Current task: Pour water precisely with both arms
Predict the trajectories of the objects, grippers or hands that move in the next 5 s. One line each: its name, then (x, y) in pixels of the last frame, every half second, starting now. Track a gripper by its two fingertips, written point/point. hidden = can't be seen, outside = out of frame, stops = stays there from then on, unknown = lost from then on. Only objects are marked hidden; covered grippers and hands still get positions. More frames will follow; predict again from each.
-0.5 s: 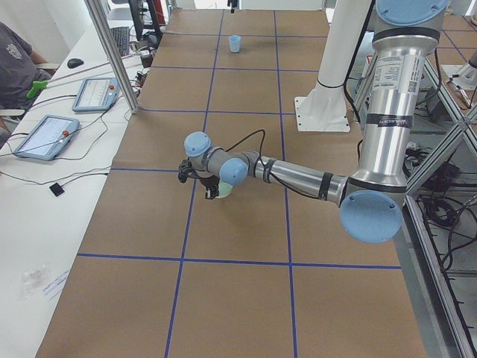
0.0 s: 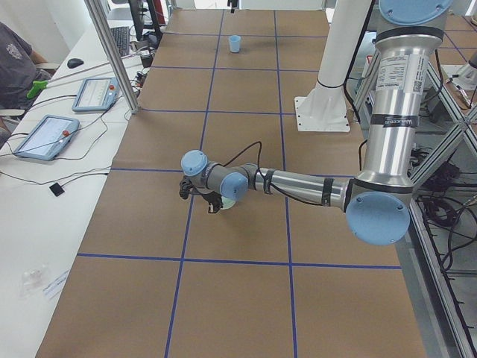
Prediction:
pale green bowl: (224, 198) (226, 202) (229, 206) (231, 210) hidden hidden hidden hidden (231, 210) stops
robot's left gripper: (221, 207)/(221, 207) (227, 213)/(227, 213) (228, 220)/(228, 216) (213, 230)/(216, 210) (199, 251)/(205, 227) (199, 261)/(204, 235) (197, 257)/(202, 231) (191, 246)/(194, 220) (191, 244)/(194, 219) (189, 239)/(193, 213) (187, 234)/(191, 209)

